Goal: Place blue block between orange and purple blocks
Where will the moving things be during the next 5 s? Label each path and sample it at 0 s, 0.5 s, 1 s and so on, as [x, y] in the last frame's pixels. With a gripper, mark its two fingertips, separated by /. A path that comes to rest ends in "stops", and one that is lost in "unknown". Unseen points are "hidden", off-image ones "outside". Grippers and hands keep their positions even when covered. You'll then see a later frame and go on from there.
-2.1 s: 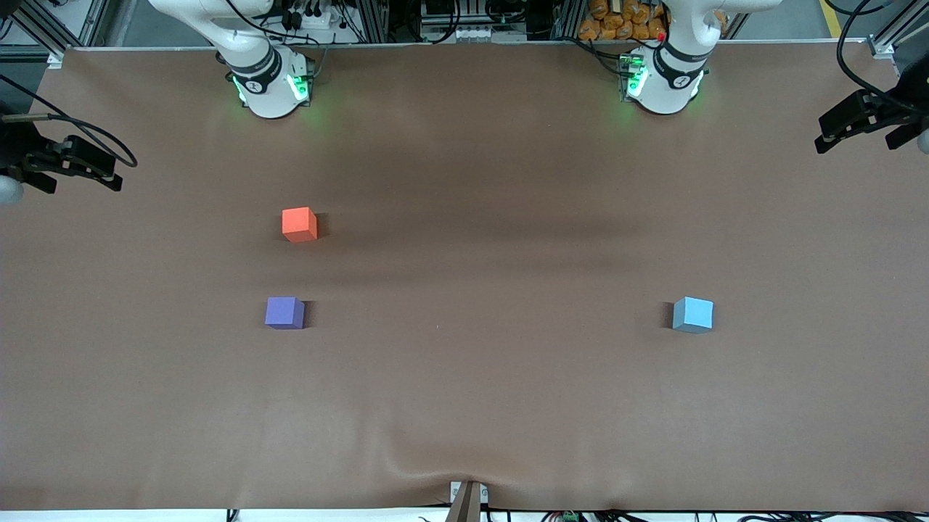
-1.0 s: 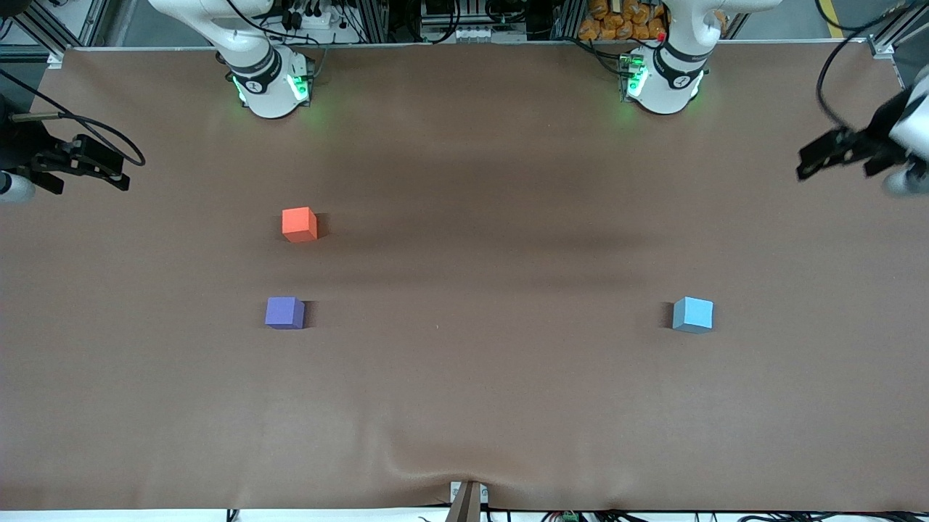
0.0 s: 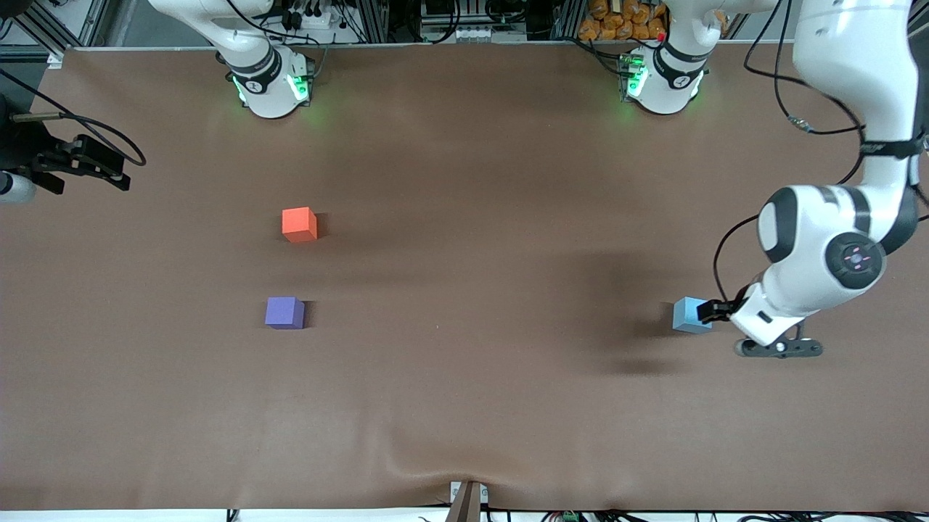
light blue block: [692, 315] [692, 315] [692, 315] [692, 315] [677, 318] [627, 320] [556, 312] [501, 301] hidden hidden hidden
robot's left gripper: [704, 320]/[749, 320] [685, 319]/[727, 323] [684, 312]/[725, 318] [680, 313]/[712, 318] [669, 317]/[692, 321] [616, 318]/[639, 320] [544, 307]/[568, 307] [488, 297]/[510, 294] [443, 279]/[465, 276] [420, 261]/[442, 259] [419, 262]/[452, 261]
robot's right gripper: [65, 188]/[126, 185] [65, 188]/[126, 185] [65, 188]/[126, 185] [65, 188]/[126, 185] [67, 188]/[128, 184] [67, 188]/[128, 185] [67, 188]/[128, 185] [75, 191]/[135, 187] [104, 206]/[162, 200] [150, 230]/[206, 220] [191, 244]/[243, 231]

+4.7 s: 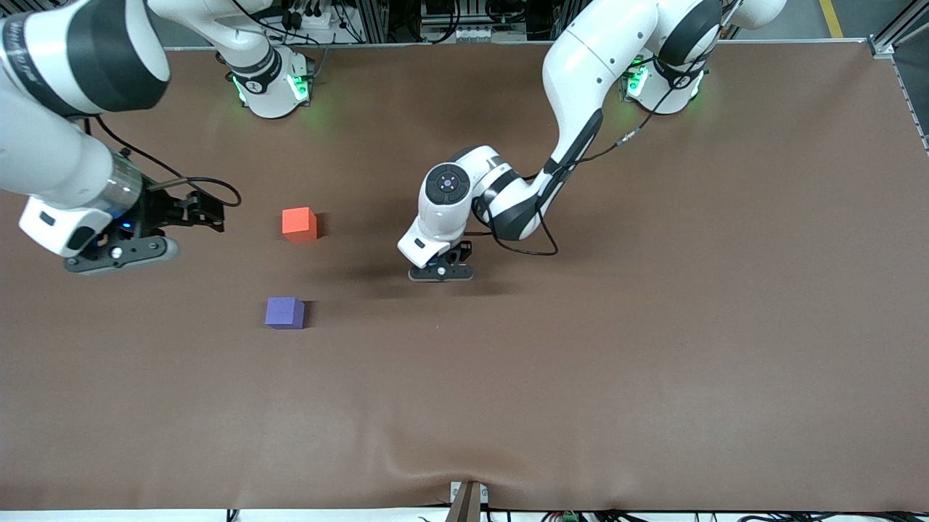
light blue block: hidden hidden hidden [437, 265] [437, 265] [437, 265] hidden hidden [377, 280] [296, 271] [292, 263]
robot's left gripper: [424, 262]/[445, 261] [413, 262]/[451, 262] [485, 274]/[532, 264] [628, 264]/[680, 244] [741, 240]/[797, 227] [758, 228]/[817, 221] [755, 219]/[814, 213] stops
robot's right gripper: [165, 237]/[219, 227] [210, 247]/[260, 234] [267, 256]/[314, 243] [364, 254]/[406, 248] [416, 260]/[454, 254] [418, 263]/[456, 257] [411, 267]/[449, 261] [415, 270]/[438, 266] [359, 282]/[384, 282] [273, 265]/[297, 269] [270, 256]/[292, 260]

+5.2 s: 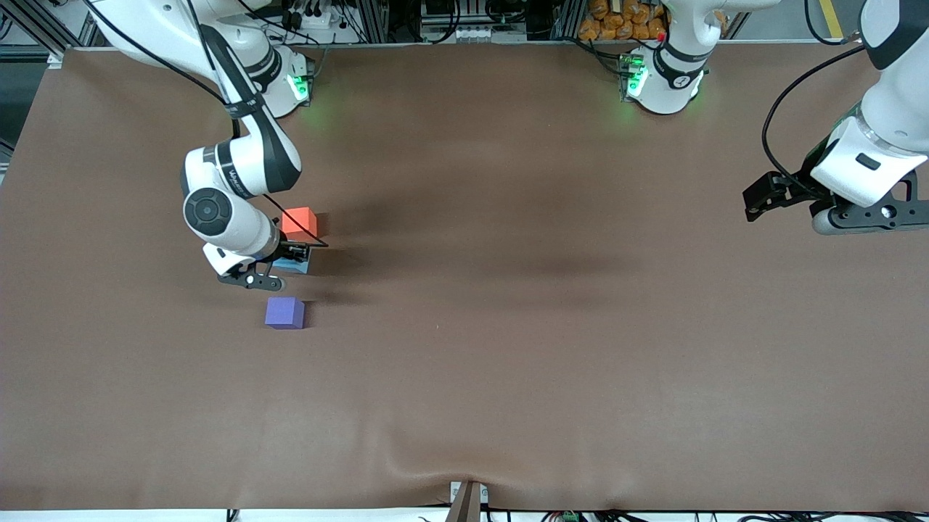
robot's left gripper: [751, 216]/[810, 213] [752, 216]/[811, 212] [753, 216]/[812, 212] [753, 216]/[812, 212] [753, 216]/[812, 212] [755, 216]/[814, 212] [764, 217]/[824, 212] [777, 215]/[837, 209] [786, 201]/[848, 194] [780, 199]/[841, 192] [779, 199]/[840, 192]
robot's right gripper: [277, 255]/[298, 258] [284, 263]/[304, 265] [282, 268]/[302, 269] [272, 269]/[304, 269] [251, 270]/[292, 270] [169, 264]/[215, 266] [104, 221]/[158, 218] [70, 196]/[130, 190] [67, 190]/[126, 184] stops

